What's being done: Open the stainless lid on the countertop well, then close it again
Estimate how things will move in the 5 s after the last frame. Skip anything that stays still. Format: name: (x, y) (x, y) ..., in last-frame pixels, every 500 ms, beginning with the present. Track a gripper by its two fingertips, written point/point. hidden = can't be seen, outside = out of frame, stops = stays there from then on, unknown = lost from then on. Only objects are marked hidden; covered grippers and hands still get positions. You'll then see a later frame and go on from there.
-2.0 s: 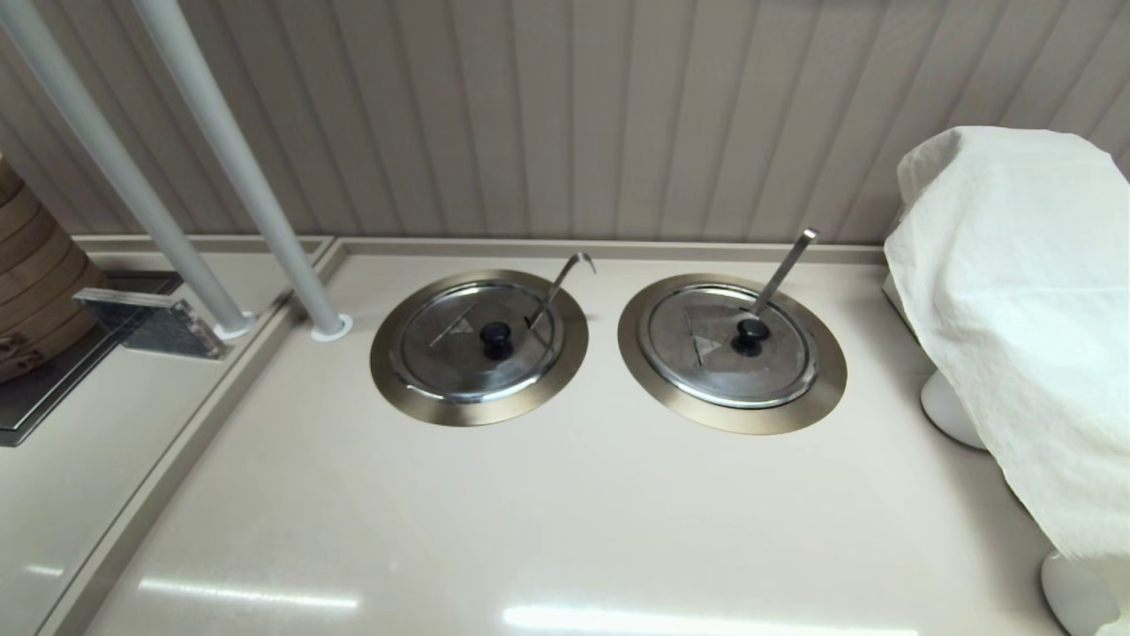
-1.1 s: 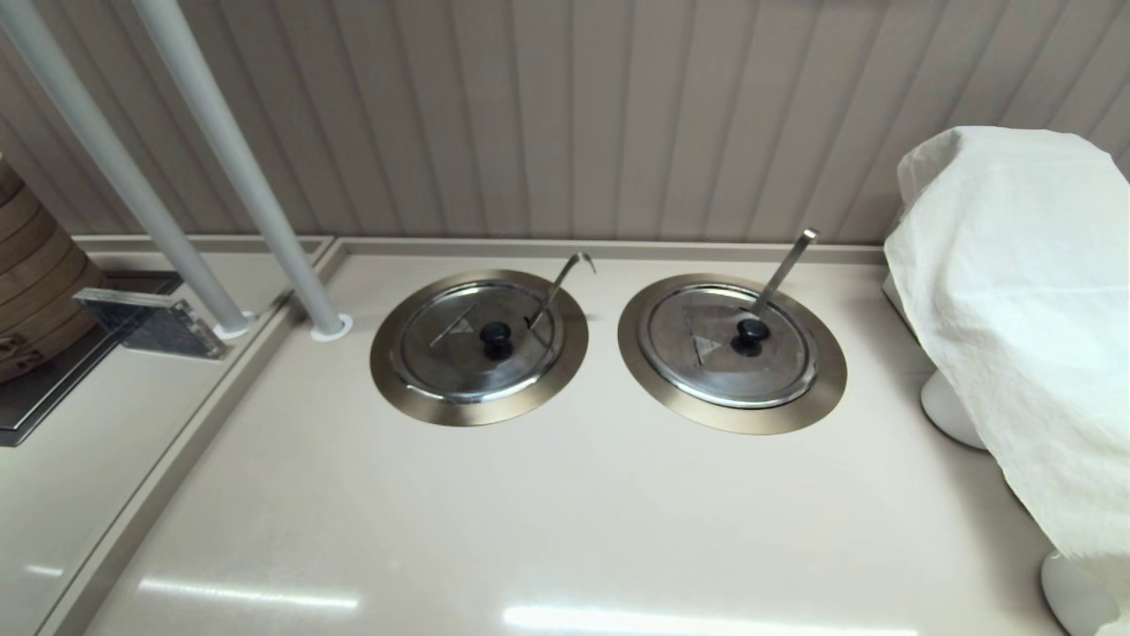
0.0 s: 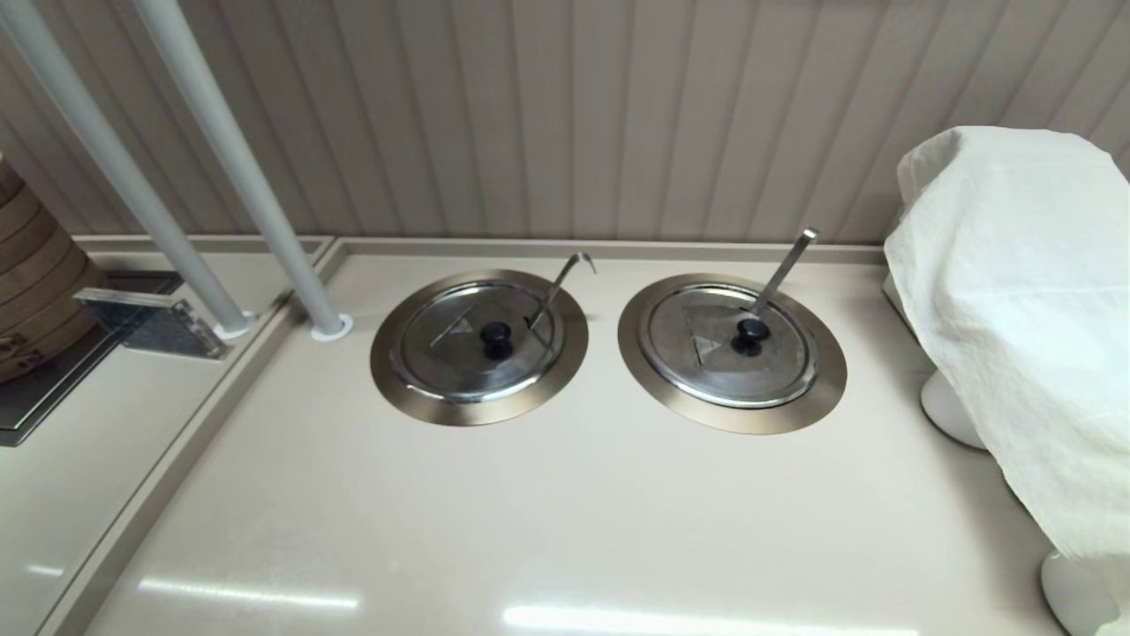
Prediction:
robot's left gripper: outside (286, 233)/(290, 233) (423, 275)/(426, 275) (455, 315)/(458, 316) (448, 314)/(451, 314) (434, 305)/(467, 311) (436, 330)/(489, 343) (441, 316)/(501, 332) (450, 325)/(510, 343) (447, 324)/(509, 340) (442, 307)/(506, 321)

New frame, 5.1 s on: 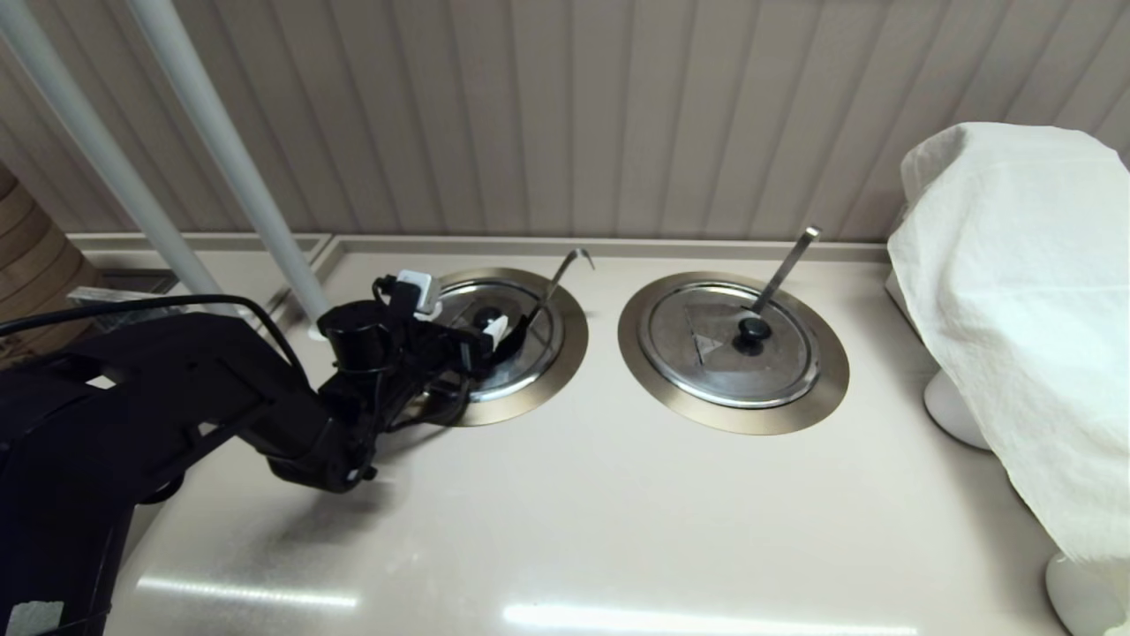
hinged stainless lid with black knob: (478, 329) (472, 320) (465, 314) (454, 309) (443, 306) (433, 304) (408, 305) (409, 308) (415, 310) stops
robot's left gripper: (441, 305)/(505, 319) (426, 294)/(489, 300) (409, 283)/(473, 287) (386, 270)/(452, 271) (371, 269)/(437, 268) (339, 253)/(407, 251) (286, 217)/(359, 218) (297, 211)/(371, 213) (387, 249)/(456, 255) (473, 279)/(544, 293) (492, 284)/(562, 294)

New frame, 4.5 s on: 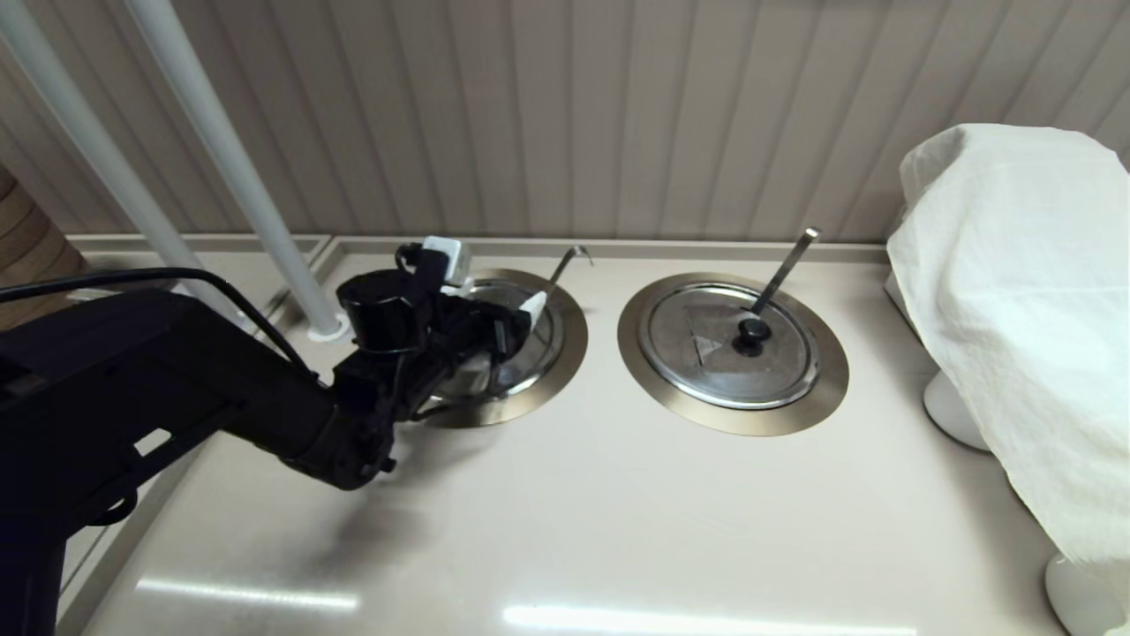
steel ladle with hooked handle: (537, 309) (537, 309) (537, 309) (537, 309) (537, 309) (537, 309) (537, 309) (535, 307) (531, 309) (495, 294) (472, 288)
robot's left gripper: (470, 279)/(540, 292) (491, 284)/(561, 295) (502, 284)/(570, 293) (510, 285)/(576, 293) (524, 280)/(588, 290) (530, 278)/(594, 287) (540, 278)/(576, 283) (551, 277)/(562, 279) (546, 279)/(557, 280) (518, 250)/(529, 250) (478, 231)/(490, 231)

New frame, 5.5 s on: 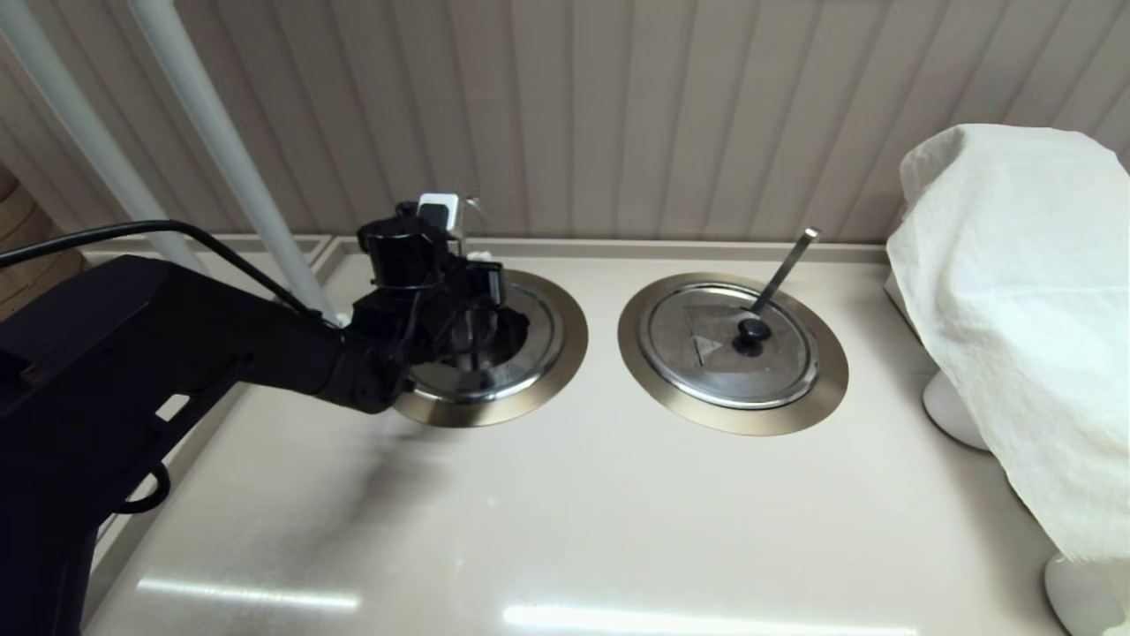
robot's left gripper: (483, 253)/(490, 253) (507, 247)/(510, 247) (481, 236)/(484, 236) (473, 247)/(476, 247) (514, 256)/(518, 256) (484, 241)/(487, 241) (470, 246)/(473, 246) (500, 257)/(503, 257) (499, 247)/(502, 247) (470, 254)/(473, 254) (487, 255)/(491, 255)

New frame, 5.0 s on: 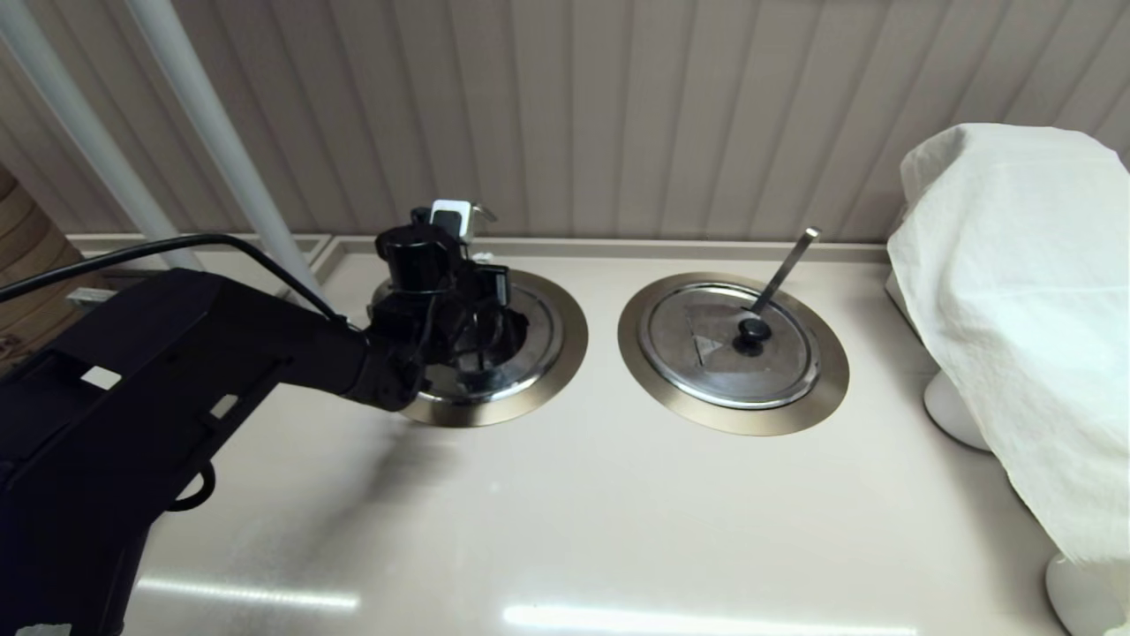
steel ladle with hooked handle: (475, 297) (484, 295) (494, 294) (501, 292) stops
robot's left gripper: (487, 255)/(491, 255) (495, 256)/(498, 257) (499, 259)/(502, 260) (482, 253)/(524, 255) (469, 260)/(528, 263) (405, 212)/(487, 216) (212, 283)/(327, 288) (289, 338)/(374, 302) (343, 336)/(416, 313) (345, 344)/(410, 321) (365, 344)/(423, 316)

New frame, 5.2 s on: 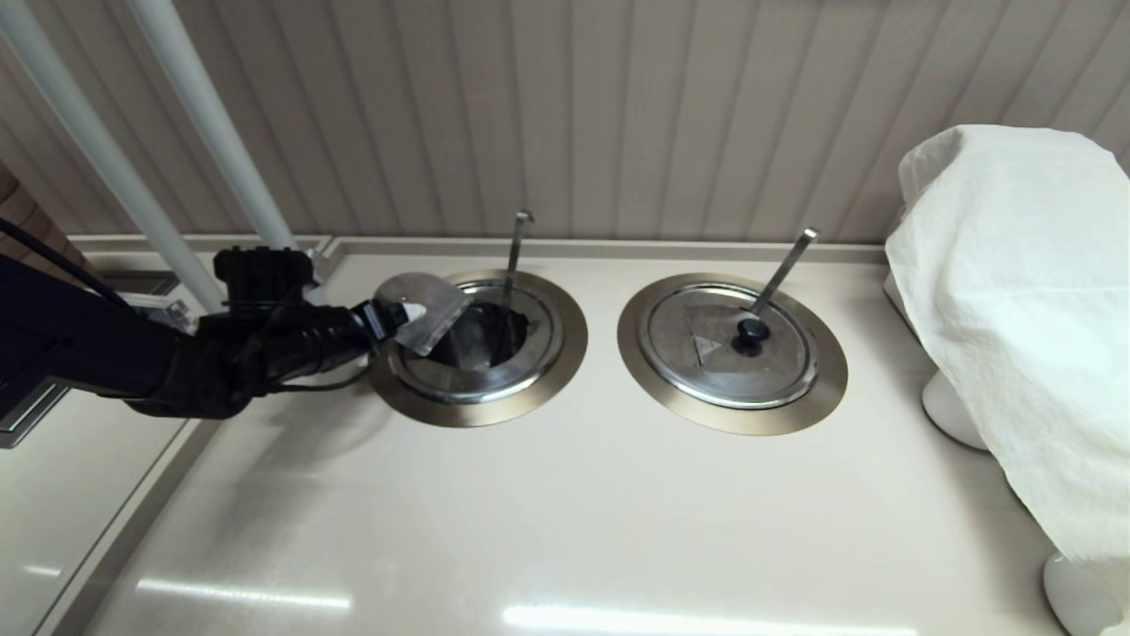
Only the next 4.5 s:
hinged stainless lid with black knob: (420, 313) (420, 312) (427, 307) (442, 311) (460, 322) (479, 333) stops
robot's left gripper: (367, 337)/(424, 309) (370, 317)/(421, 284) (381, 312)/(432, 277) (419, 314)/(472, 283) (418, 285)/(473, 254) (439, 273)/(495, 251) (478, 272)/(532, 289) (484, 257)/(540, 272) (520, 267)/(576, 285) (530, 278)/(587, 298)

